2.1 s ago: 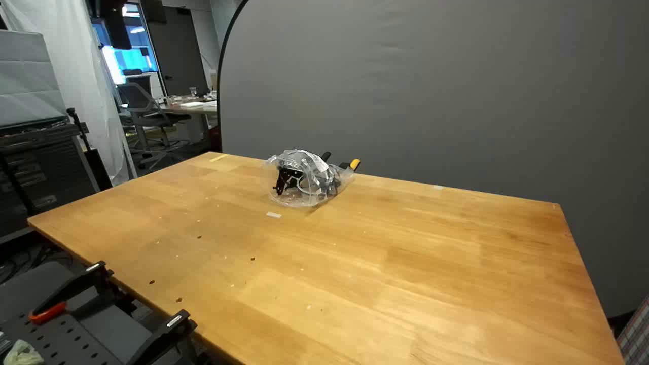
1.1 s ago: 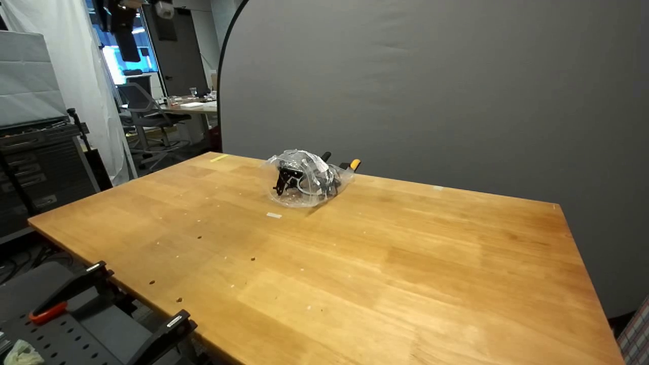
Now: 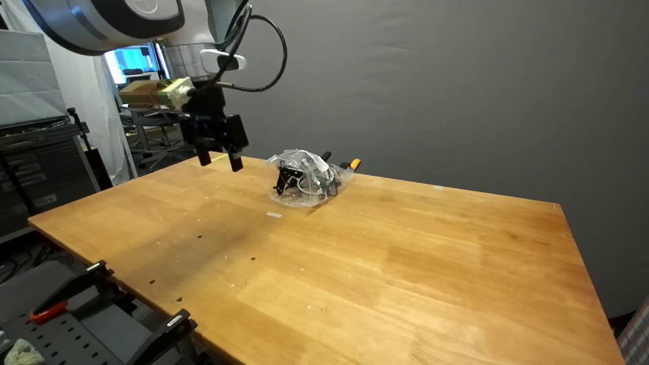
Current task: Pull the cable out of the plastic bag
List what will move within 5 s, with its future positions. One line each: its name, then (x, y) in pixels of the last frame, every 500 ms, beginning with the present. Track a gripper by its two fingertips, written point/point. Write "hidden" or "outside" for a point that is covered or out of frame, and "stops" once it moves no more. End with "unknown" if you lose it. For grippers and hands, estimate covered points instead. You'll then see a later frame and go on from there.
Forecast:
gripper: (238, 169)/(208, 165) (259, 184)/(235, 174) (266, 181)/(249, 164) (284, 195)/(266, 176) (295, 191)/(278, 170) (304, 193)/(289, 170) (302, 188)/(288, 165) (306, 186)/(295, 161) (311, 187)/(303, 161) (307, 178)/(303, 164) (305, 171)/(304, 169)

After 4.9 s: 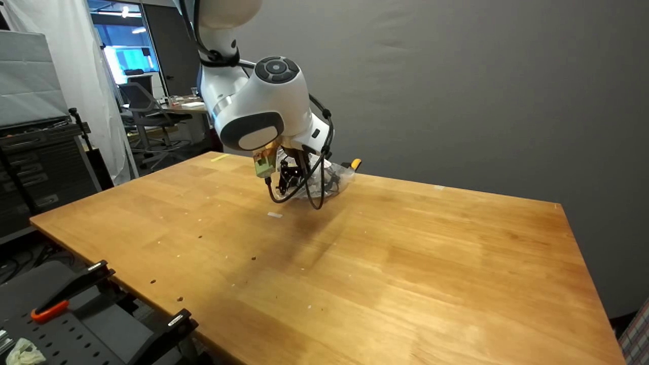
black and grey cable bundle: (305, 176) (292, 181) (278, 187) (257, 186) (235, 185) (198, 180) (184, 176) (221, 177) (245, 179) (268, 179) (272, 173)
clear plastic bag: (308, 175) (306, 179) (303, 184) stops
gripper: (305, 171)/(304, 168) (298, 172)/(297, 170) (269, 176)/(268, 174) (248, 167)/(248, 165) (231, 156)/(232, 154) (192, 146)/(194, 145) (185, 135)/(187, 136) (213, 149)/(215, 150) (252, 149)/(252, 150) (272, 151)/(273, 153) (262, 143)/(265, 151)

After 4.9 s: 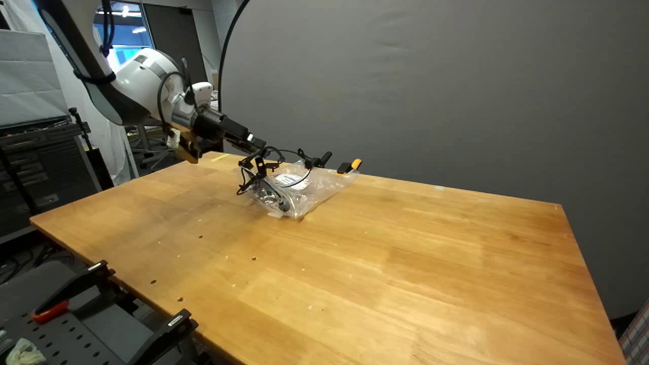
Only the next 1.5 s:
gripper: (265, 145)/(267, 153) (247, 118)/(249, 130) (241, 125)/(239, 130) (219, 119)/(214, 118)

